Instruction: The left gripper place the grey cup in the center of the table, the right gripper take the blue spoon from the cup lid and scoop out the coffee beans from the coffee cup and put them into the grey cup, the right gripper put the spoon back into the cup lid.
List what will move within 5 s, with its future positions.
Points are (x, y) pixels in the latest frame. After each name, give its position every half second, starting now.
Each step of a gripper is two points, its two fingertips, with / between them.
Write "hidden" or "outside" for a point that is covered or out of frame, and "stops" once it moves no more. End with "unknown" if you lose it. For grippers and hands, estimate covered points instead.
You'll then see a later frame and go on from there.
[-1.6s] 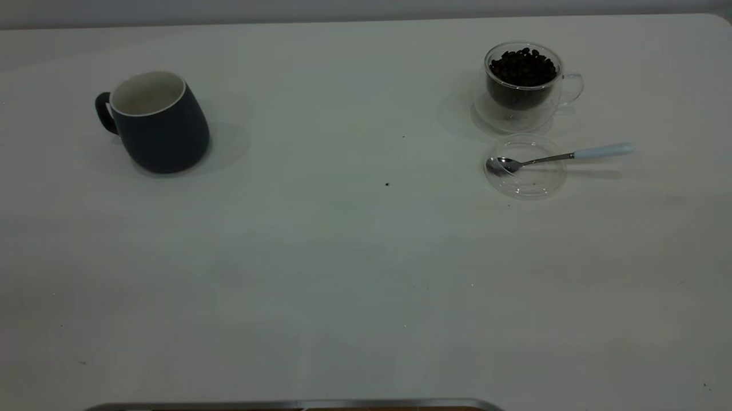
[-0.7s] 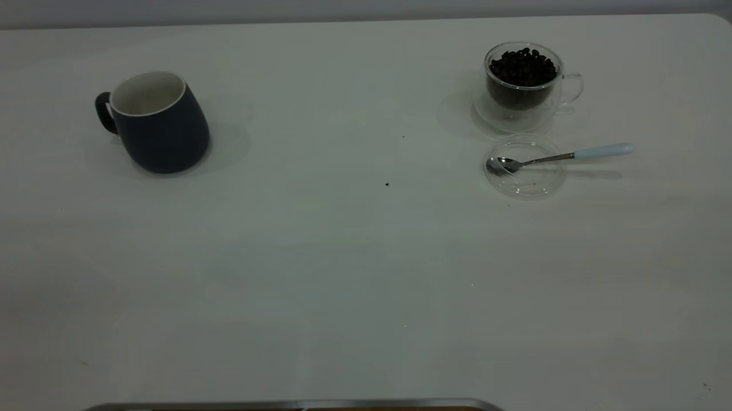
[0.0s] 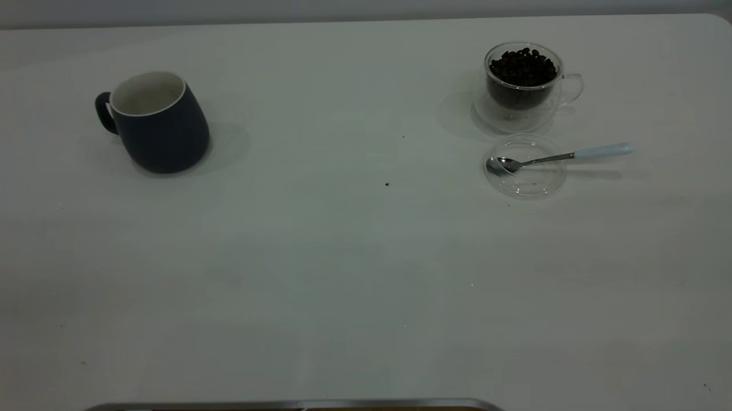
dark grey mug: (156, 122) (156, 122) (156, 122) (156, 122) (156, 122) (156, 122) (156, 122) (157, 122) (164, 121) (188, 121) (245, 120)
robot's left gripper: outside outside outside outside outside outside/(10, 77) (77, 61)/(82, 82) (95, 90)/(94, 112) (122, 108)/(118, 130) (149, 112)/(140, 135) (211, 109)/(200, 133)

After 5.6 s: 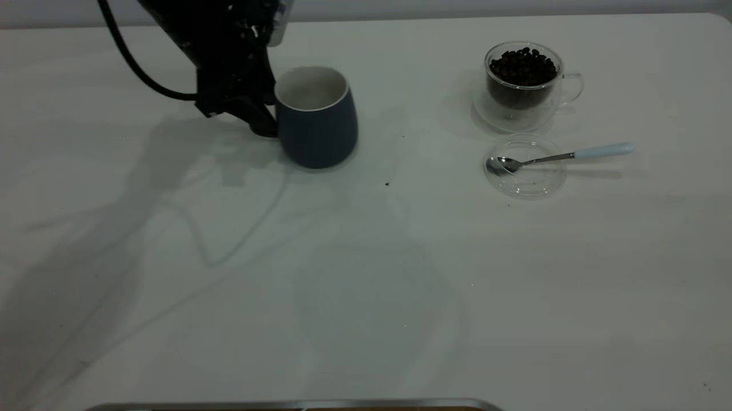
dark grey mug: (309, 116) (321, 118) stops
robot's left gripper: (274, 100)/(266, 126) (290, 101)/(283, 127) (290, 103)/(282, 129) (290, 70)/(282, 96) outside outside outside outside outside outside outside

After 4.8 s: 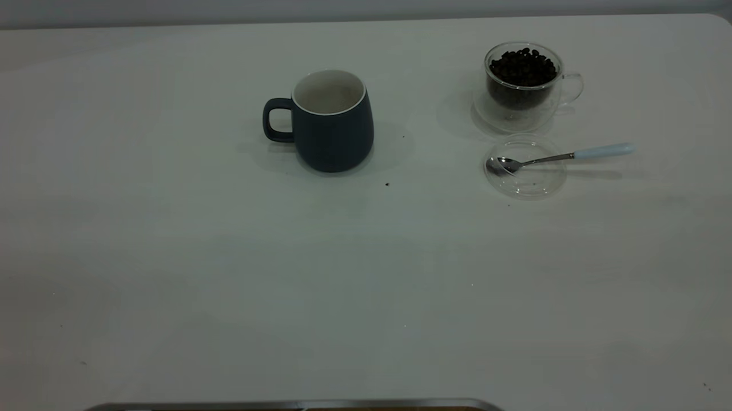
robot's right gripper: outside outside outside outside outside outside outside (636, 109)/(686, 115) (656, 88)/(693, 107) (636, 119)/(658, 145) (612, 141)/(629, 170)

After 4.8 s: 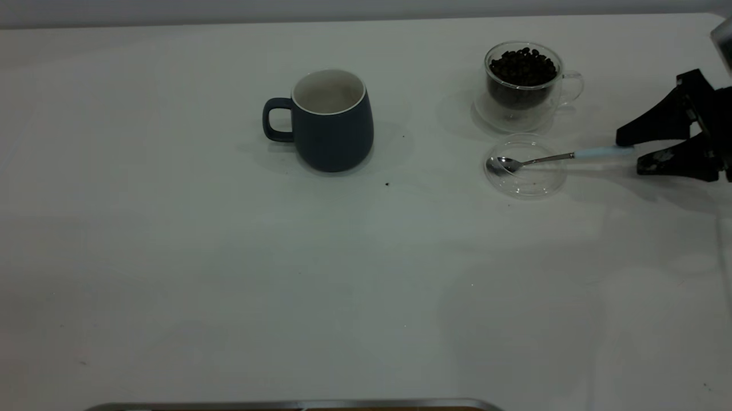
blue-handled spoon: (558, 159) (558, 159) (558, 159) (558, 159) (558, 159) (554, 149) (572, 89) (589, 29) (590, 35) (585, 56) (580, 63)
robot's right gripper: (619, 139)/(639, 167) (599, 133)/(614, 163) (570, 152)/(585, 180) (571, 138)/(585, 166) (572, 143)/(583, 164) (572, 147)/(574, 152) (592, 129)/(594, 134) (617, 19)/(618, 25) (610, 20)/(613, 25) (601, 48)/(604, 53) (596, 54)/(599, 60)

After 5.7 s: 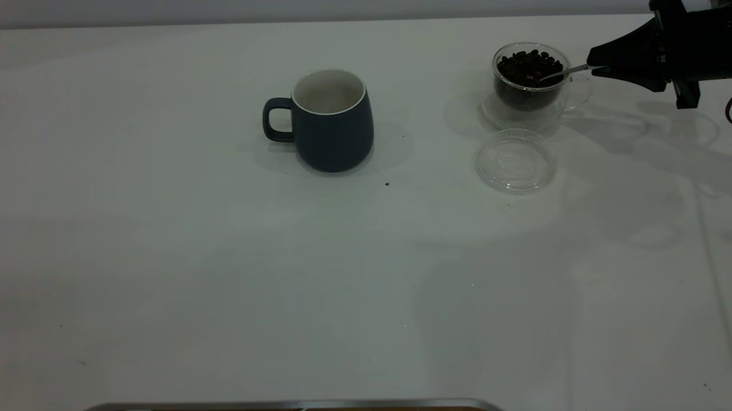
blue-handled spoon: (574, 71) (577, 67) (583, 59) (585, 50) (587, 40) (567, 15) (480, 20) (407, 46) (394, 78) (389, 79) (391, 63)
robot's right gripper: (591, 62)/(594, 68) (594, 59)/(596, 65) (601, 52)/(603, 58) (610, 44)/(611, 50) (608, 34)/(608, 41) (596, 5)/(596, 12) (502, 13)/(503, 21) (415, 35)/(417, 43) (411, 65)/(415, 71) (401, 71)/(406, 76) (406, 49)/(411, 53)

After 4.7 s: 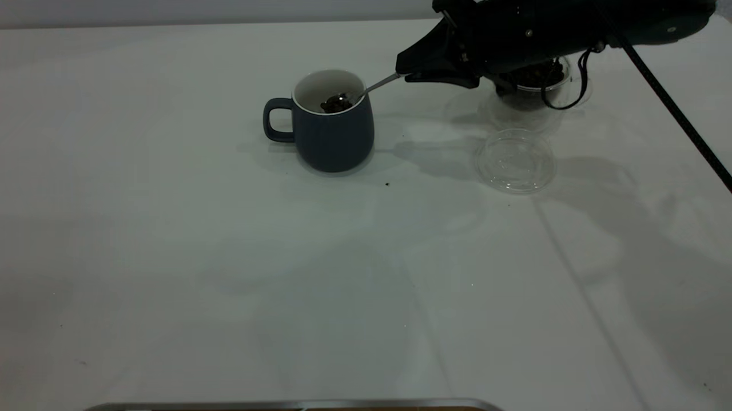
blue-handled spoon: (387, 80) (392, 33) hidden hidden (590, 106) (573, 150) (554, 152) (549, 155) stops
robot's right gripper: (402, 66)/(407, 71) (406, 25)/(411, 28) outside outside (608, 91)/(612, 96) (591, 139)/(596, 144) (572, 144)/(576, 150) (560, 151)/(572, 167) (571, 140)/(598, 165) (612, 31)/(646, 48) outside

